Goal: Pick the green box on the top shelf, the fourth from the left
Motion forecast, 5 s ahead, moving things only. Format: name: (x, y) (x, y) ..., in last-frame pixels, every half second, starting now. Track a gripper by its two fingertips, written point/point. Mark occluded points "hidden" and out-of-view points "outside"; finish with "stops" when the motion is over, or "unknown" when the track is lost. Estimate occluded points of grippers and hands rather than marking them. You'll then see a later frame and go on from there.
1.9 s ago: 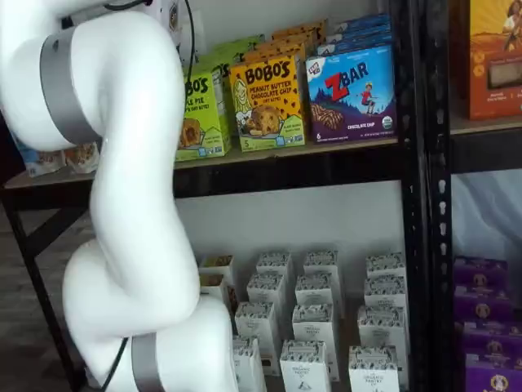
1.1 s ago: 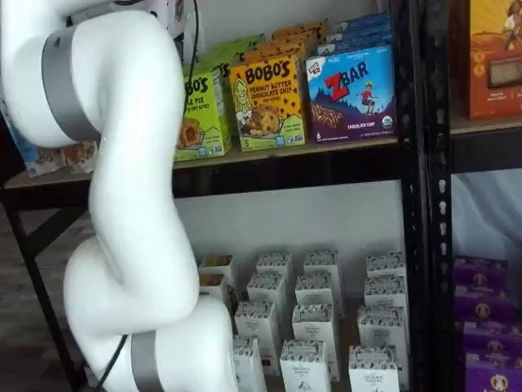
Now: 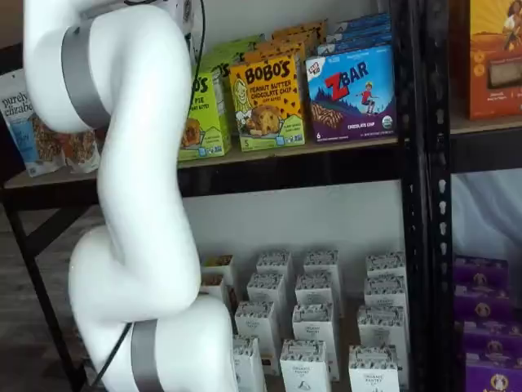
white gripper with black fingers: (172, 84)/(185, 81) (179, 85)/(192, 81) (185, 85)/(197, 82) (186, 88)/(198, 84) (187, 89)/(199, 86) (188, 89)/(200, 86) (189, 91)/(201, 88) (192, 98)/(203, 94) (194, 105)/(203, 100) stops

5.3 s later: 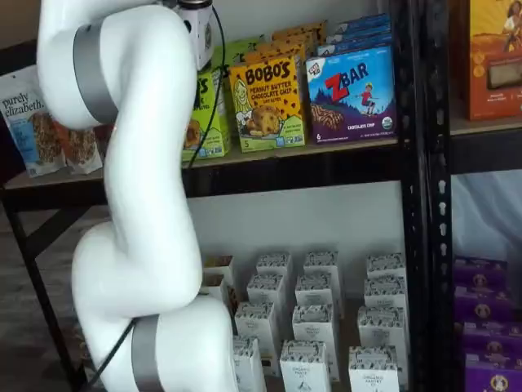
green Bobo's apple pie box: (200, 115) (200, 115) (200, 114) (200, 113) (199, 113) (199, 113) (198, 115) (197, 121) (199, 132) (202, 144) (204, 156)
white gripper with black fingers: (197, 107)/(201, 104) (197, 106)/(201, 103) (197, 105)/(201, 102) (196, 104)/(201, 101) (196, 103)/(200, 100) (194, 103)/(199, 100) (193, 104)/(198, 101) (191, 108)/(197, 105) (194, 119)/(200, 115) (198, 132)/(204, 127) (201, 145)/(207, 139)

